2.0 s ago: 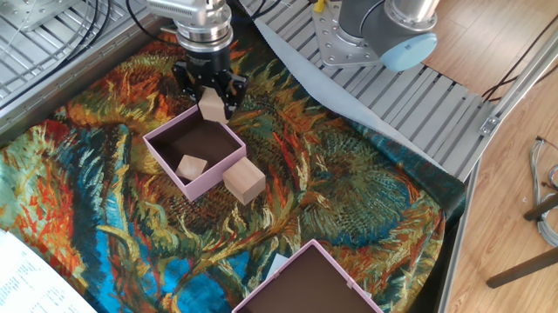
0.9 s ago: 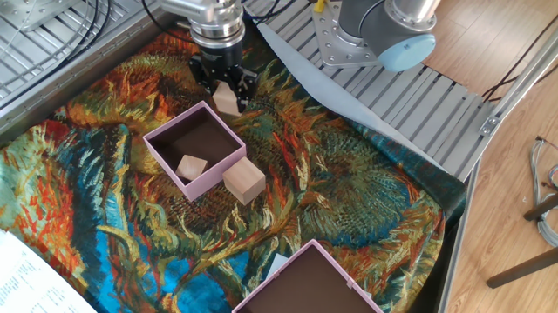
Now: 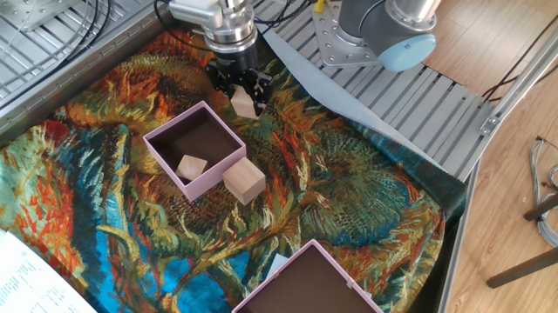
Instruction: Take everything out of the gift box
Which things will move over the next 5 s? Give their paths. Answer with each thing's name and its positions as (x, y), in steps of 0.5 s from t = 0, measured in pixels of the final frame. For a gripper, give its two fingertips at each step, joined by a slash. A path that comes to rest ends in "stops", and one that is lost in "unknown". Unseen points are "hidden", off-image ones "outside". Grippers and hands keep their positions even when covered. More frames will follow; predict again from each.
wooden cube: (245, 102) (239, 106) (221, 109) (222, 117) (223, 125) (224, 130) stops
wooden cube: (192, 170) (192, 170) (189, 173) (188, 176) (186, 178) stops
pink gift box: (194, 150) (194, 150) (190, 153) (187, 155) (183, 158) stops
gripper: (253, 112)/(243, 109) (248, 117)/(234, 113) (231, 119)/(212, 115) (229, 121)/(204, 117) (227, 126)/(202, 122) (226, 123)/(197, 118) (216, 121)/(183, 116) (209, 138)/(177, 133) (211, 146)/(175, 135) (211, 153)/(172, 144) (207, 163)/(167, 156)

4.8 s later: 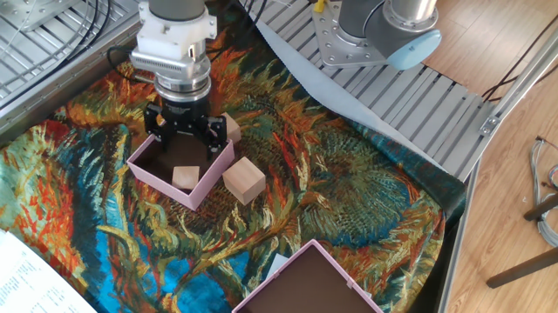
wooden cube: (185, 180) (187, 180) (189, 181) (193, 178) (207, 161) (222, 144) (241, 143) (248, 159) (245, 170) stops
gripper: (209, 158)/(169, 150) (208, 168)/(167, 162) (209, 179)/(171, 175) (202, 188)/(185, 186) (207, 172)/(192, 169) (225, 146)/(212, 144) (248, 138)/(237, 135) (255, 153)/(249, 151) (249, 173)/(241, 169) (259, 177)/(227, 163) (261, 174)/(227, 160)

